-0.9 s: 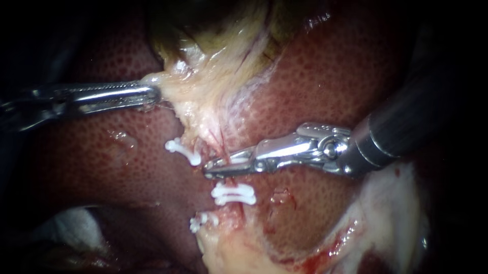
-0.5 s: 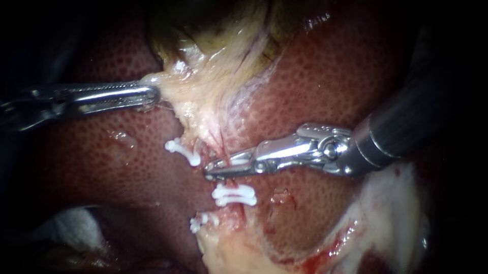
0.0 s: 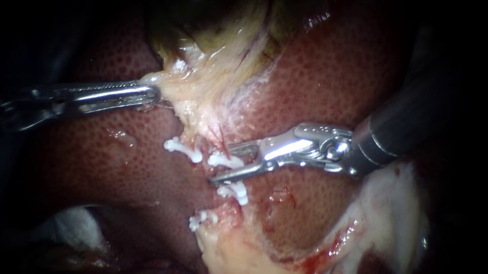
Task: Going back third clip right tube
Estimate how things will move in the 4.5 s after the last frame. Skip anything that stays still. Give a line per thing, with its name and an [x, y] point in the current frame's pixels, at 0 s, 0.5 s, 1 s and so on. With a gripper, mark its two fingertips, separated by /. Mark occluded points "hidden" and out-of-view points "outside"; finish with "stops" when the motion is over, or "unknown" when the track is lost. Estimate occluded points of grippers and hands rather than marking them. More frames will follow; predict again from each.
white surgical clip: [226, 161] [230, 156] [234, 159] [230, 163] [223, 162] [221, 161] [220, 162] [227, 161] [237, 160] [245, 159]
green gallbladder: [217, 55] [217, 54] [218, 55] [217, 55] [216, 55] [216, 55] [215, 55] [220, 53] [227, 51] [232, 49]
left gripper: [159, 88]/[159, 99] [159, 88]/[159, 99] [159, 88]/[159, 99] [158, 88]/[158, 98] [157, 88]/[157, 98] [156, 88]/[157, 98] [156, 88]/[156, 98] [174, 92]/[175, 102] [197, 96]/[199, 108] [216, 100]/[218, 112]
right gripper: [222, 151]/[210, 180] [227, 144]/[216, 176] [230, 147]/[219, 180] [229, 151]/[217, 185] [229, 147]/[222, 179] [239, 141]/[237, 172] [254, 137]/[254, 170] [270, 134]/[271, 170] [285, 130]/[289, 170] [298, 128]/[303, 170]

